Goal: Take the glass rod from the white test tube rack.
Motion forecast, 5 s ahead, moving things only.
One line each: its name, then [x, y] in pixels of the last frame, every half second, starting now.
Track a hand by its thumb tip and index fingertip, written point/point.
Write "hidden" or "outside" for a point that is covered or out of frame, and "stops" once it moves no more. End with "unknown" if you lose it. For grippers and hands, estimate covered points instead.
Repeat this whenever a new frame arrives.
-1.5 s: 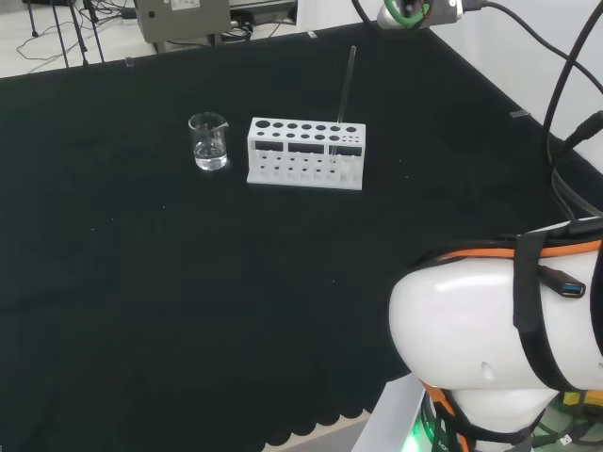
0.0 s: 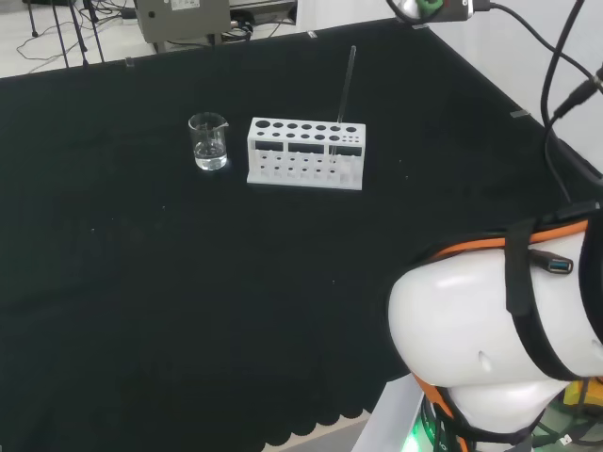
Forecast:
five-fingered robot hand: outside outside outside outside outside [367, 9]/[353, 12] [366, 22]/[352, 25] [364, 35]/[351, 38] [359, 47]/[347, 50] [357, 51]/[345, 55] [355, 55]/[343, 60]

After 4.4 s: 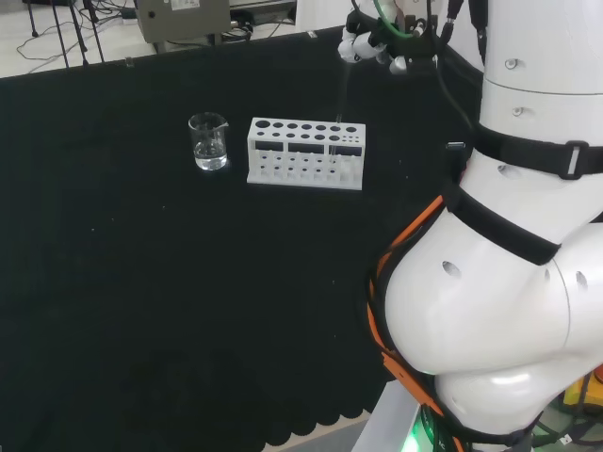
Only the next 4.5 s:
clear glass rod: [340, 110] [338, 110] [338, 110] [337, 110] [338, 108] [338, 106] [338, 99] [336, 79] [337, 63] [335, 56]
five-fingered robot hand: [358, 50]/[346, 54] [355, 55]/[343, 59] [353, 58]/[344, 63] [349, 60]/[339, 65] [347, 59]/[337, 64] [345, 58]/[336, 62] [343, 52]/[334, 57] [340, 30]/[330, 35] [341, 13]/[330, 17] [339, 7]/[329, 11]

